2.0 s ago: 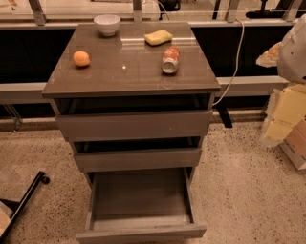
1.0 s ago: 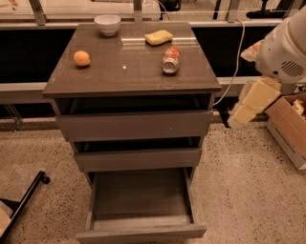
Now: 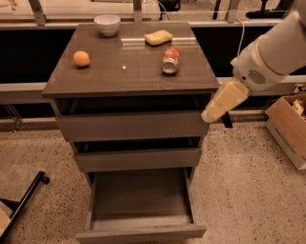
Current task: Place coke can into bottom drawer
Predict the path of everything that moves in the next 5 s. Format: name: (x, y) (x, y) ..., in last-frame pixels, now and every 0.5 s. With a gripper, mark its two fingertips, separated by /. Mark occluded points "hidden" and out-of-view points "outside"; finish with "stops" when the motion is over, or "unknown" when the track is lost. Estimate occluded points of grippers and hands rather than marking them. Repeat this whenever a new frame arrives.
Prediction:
red coke can: (171, 60) (171, 60) (171, 60) (171, 60) (171, 60) (171, 60) (171, 60) (169, 59) (170, 59) (173, 62) (175, 66)
robot gripper with yellow fingers: (205, 117)/(232, 62) (190, 104)/(222, 63) (183, 95)/(216, 60) (173, 86)/(206, 58) (161, 75)/(192, 54) (153, 67)/(182, 51) (147, 63)/(174, 50) (150, 63)/(173, 52) (154, 62)/(175, 52) (160, 68)/(180, 56) (165, 76)/(185, 60)

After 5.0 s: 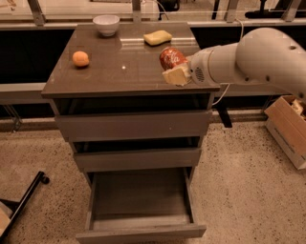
red coke can: (175, 66) (173, 80) (171, 87) (170, 100) (174, 122) (170, 129) (170, 143) (175, 159) (174, 169) (171, 176) (168, 183)
robot gripper with yellow fingers: (165, 76)/(185, 60) (165, 92)/(184, 73) (166, 98)/(182, 78) (167, 111)/(180, 91) (174, 131)/(183, 112) (170, 139)/(179, 119) (168, 153)/(178, 134) (173, 170)/(183, 152) (172, 180)/(183, 163) (169, 186)/(179, 170) (166, 193)/(175, 177)

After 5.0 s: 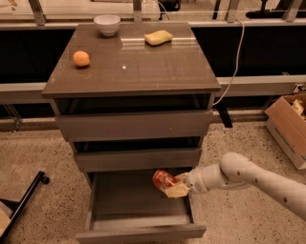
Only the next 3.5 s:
red coke can: (168, 183) (164, 187) (159, 189) (155, 192) (154, 194) (153, 196) (152, 197) (151, 198)
robot gripper with yellow fingers: (166, 193)/(175, 177) (163, 196)/(172, 181) (159, 197)/(167, 183) (155, 200)/(163, 187) (153, 201)/(161, 190) (153, 203)/(160, 191) (152, 204)/(159, 193) (151, 205)/(158, 194)

